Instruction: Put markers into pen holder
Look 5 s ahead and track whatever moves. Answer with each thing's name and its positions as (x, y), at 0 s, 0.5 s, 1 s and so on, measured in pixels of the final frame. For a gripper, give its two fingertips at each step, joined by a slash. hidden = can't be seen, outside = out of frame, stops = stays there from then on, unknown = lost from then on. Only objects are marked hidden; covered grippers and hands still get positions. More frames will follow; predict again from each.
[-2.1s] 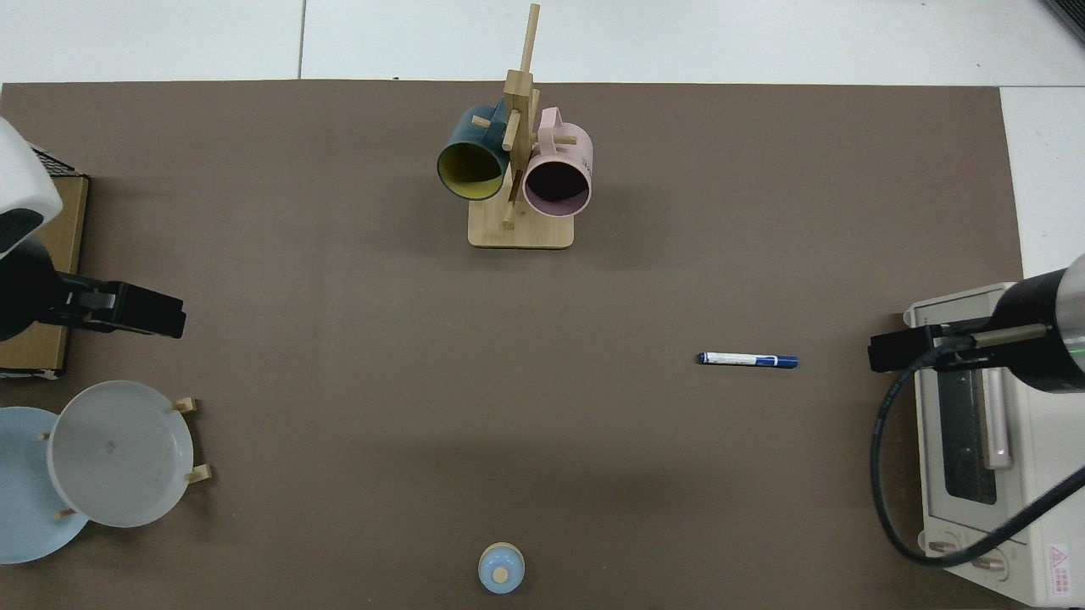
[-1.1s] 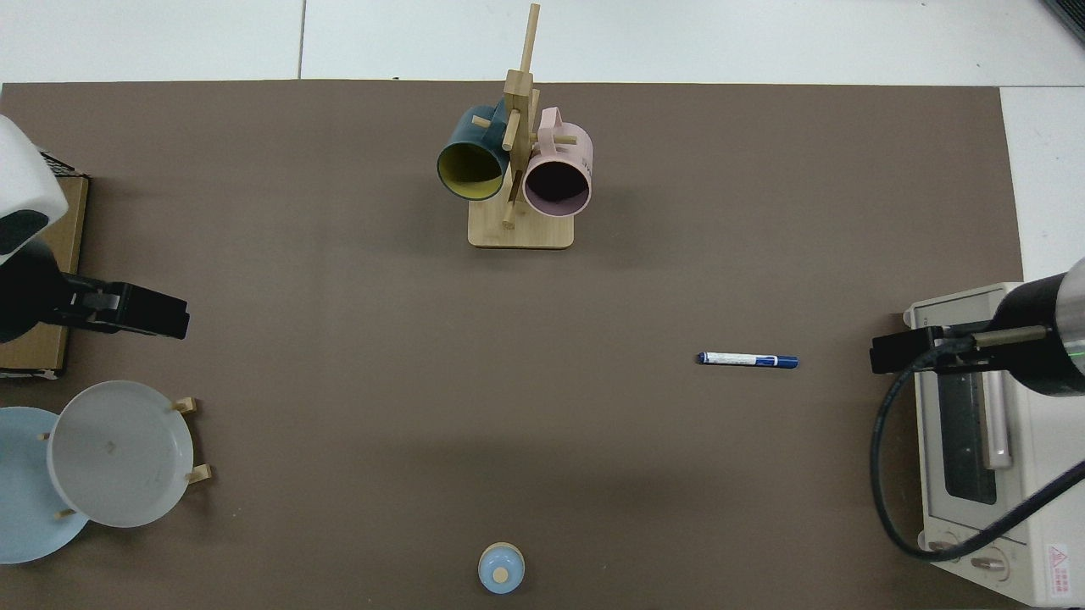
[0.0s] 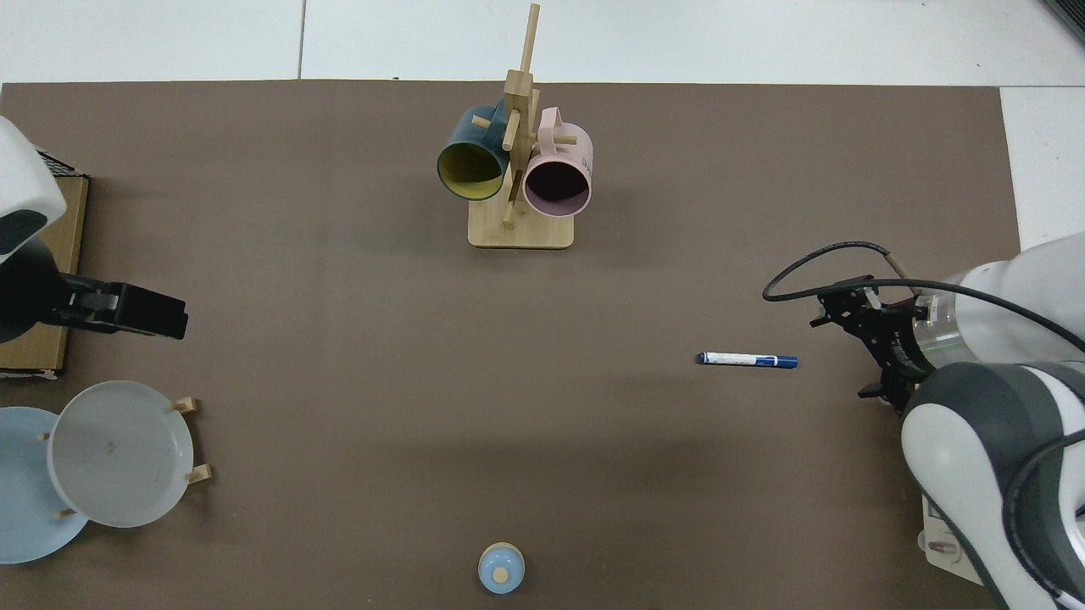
blue and white marker: (748, 359) (748, 359) (748, 359) (748, 359) (748, 359) (748, 359) (748, 359) (748, 359) (748, 359) (752, 355) (768, 350)
robot's right gripper: (866, 390)/(820, 325) (848, 380)/(826, 315) (790, 383)/(777, 320) (776, 382)/(769, 322) (750, 385)/(745, 328) (749, 381)/(745, 332) (749, 379)/(746, 337) (757, 379)/(754, 339) (757, 365)/(756, 354) (759, 361)/(759, 350) (787, 350)/(785, 337)

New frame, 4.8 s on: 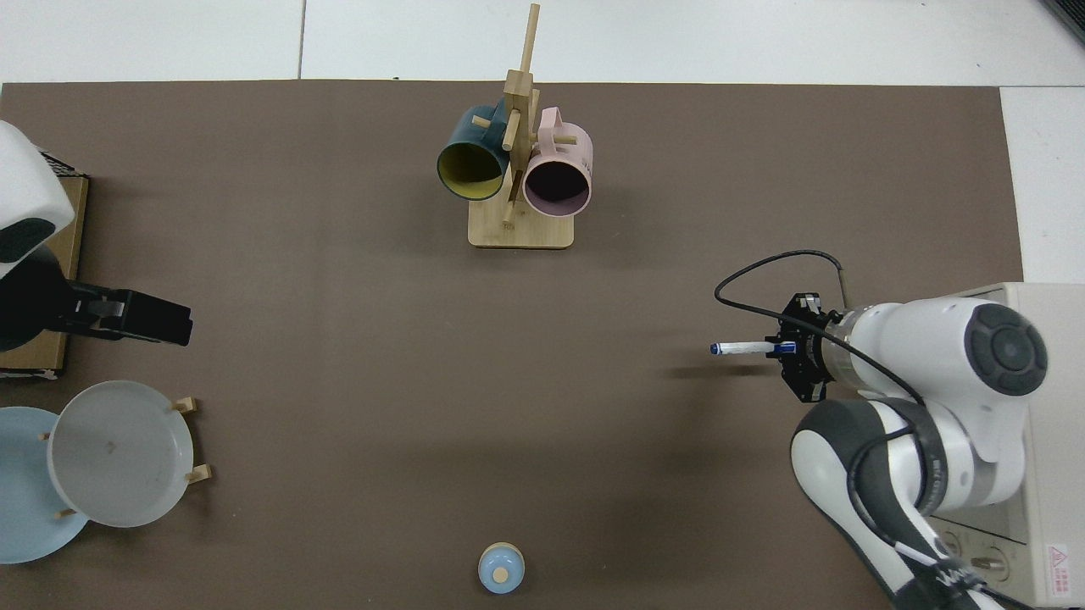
blue and white marker: (765, 347) (769, 356) (650, 385) (604, 385) (572, 385) (545, 392) (515, 404) (507, 405) stops
robot's left gripper: (181, 334)/(75, 323) (198, 346)/(89, 340) (246, 355)/(134, 375) (296, 362)/(188, 401) (303, 371)/(202, 343) (270, 373)/(225, 278) (313, 397)/(287, 299) (456, 449)/(422, 365) (452, 456)/(419, 373) (399, 426)/(372, 345) (436, 429)/(411, 350)
robot's right gripper: (775, 354)/(774, 341) (777, 365)/(775, 349) (663, 392)/(662, 376) (602, 398)/(603, 382) (584, 393)/(585, 377) (559, 397)/(559, 381) (516, 419)/(516, 403) (523, 409)/(523, 393) (523, 407)/(523, 391) stops

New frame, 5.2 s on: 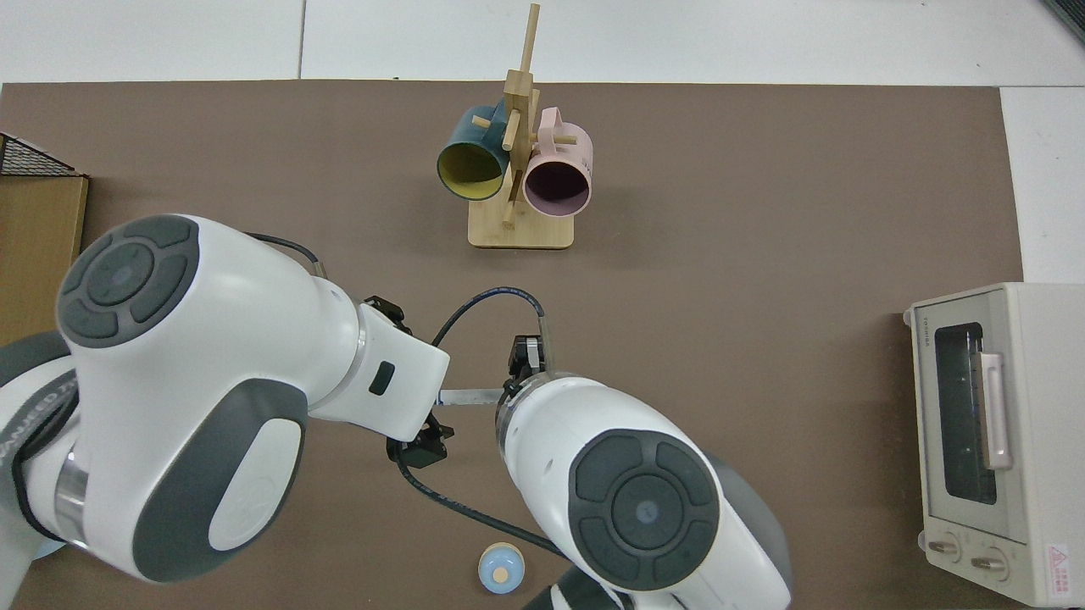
blue and white marker: (502, 396) hidden hidden hidden hidden hidden hidden hidden hidden hidden (432, 375)
robot's left gripper: (446, 432)/(422, 355) (477, 445)/(455, 372) (487, 448)/(465, 378) (482, 443)/(463, 381) (480, 435)/(464, 386) (474, 422)/(464, 390) (470, 419)/(463, 393) (465, 411)/(461, 397) (461, 413)/(458, 399) (458, 415)/(455, 401) (407, 391)/(402, 378)
robot's right gripper: (516, 403)/(516, 388) (507, 396)/(507, 380) (496, 394)/(495, 378) (489, 399)/(488, 384) (486, 402)/(485, 386) (485, 405)/(484, 389) (484, 405)/(483, 390) (482, 408)/(481, 392) (483, 409)/(481, 384) (489, 433)/(484, 350) (511, 435)/(502, 350)

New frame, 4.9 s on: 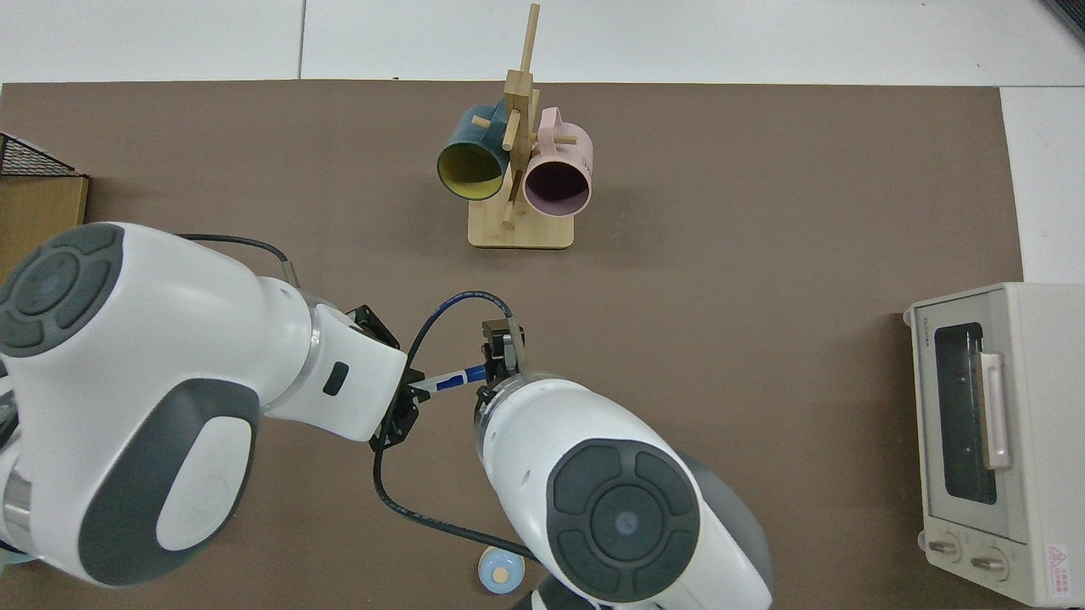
blue and white marker: (449, 380) (384, 362) (254, 328) (159, 309) (133, 309) (104, 323) (101, 324) (105, 318) (105, 315) (39, 314) hidden
robot's left gripper: (423, 396)/(419, 383) (359, 376)/(353, 362) (232, 349)/(224, 337) (136, 333)/(128, 321) (108, 334)/(100, 321) (77, 348)/(68, 334) (74, 347)/(65, 333) (79, 343)/(70, 329) (78, 341)/(69, 328) (3, 336)/outside outside
robot's right gripper: (502, 436)/(494, 352) (537, 428)/(526, 342) (544, 429)/(530, 344) (554, 425)/(539, 341) (556, 428)/(541, 344) (558, 426)/(544, 342) (561, 424)/(548, 339) (564, 421)/(551, 337) (564, 421)/(551, 337) (570, 420)/(557, 336) (576, 422)/(563, 337)

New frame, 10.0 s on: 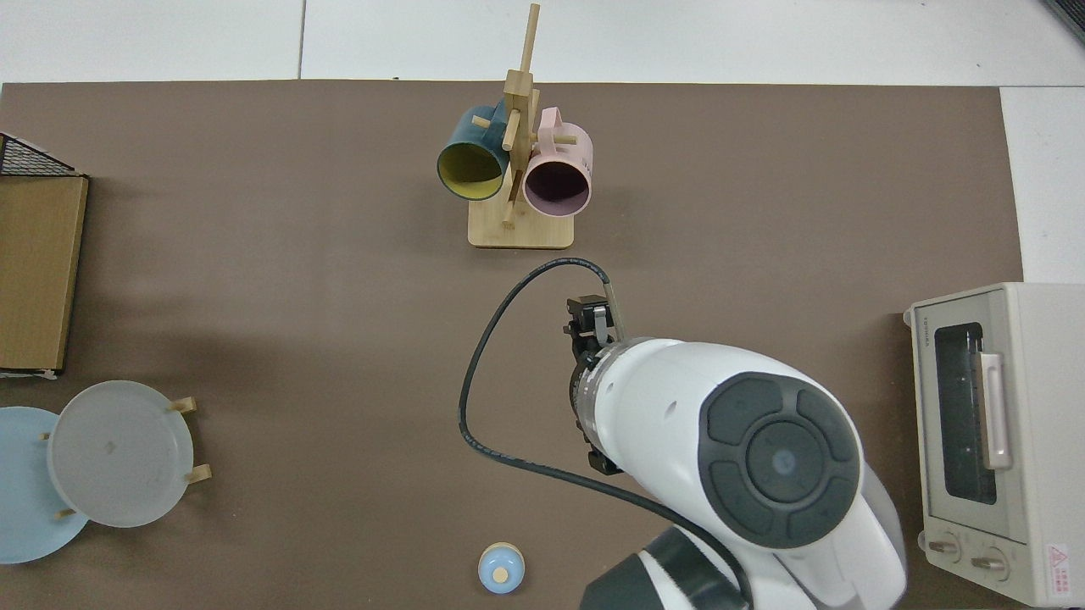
robot's left gripper: outside outside outside (191, 294)/(104, 233) (301, 322)/(204, 292) (286, 294)/(187, 279) (292, 299)/(194, 285) (281, 298)/(182, 285) stops
robot's right gripper: (587, 419)/(575, 333) (647, 436)/(609, 351) (739, 420)/(670, 354) (866, 392)/(774, 355) (914, 403)/(816, 391) (949, 399)/(852, 409) (927, 385)/(838, 398) (908, 318)/(824, 329) (917, 289)/(831, 301) stops

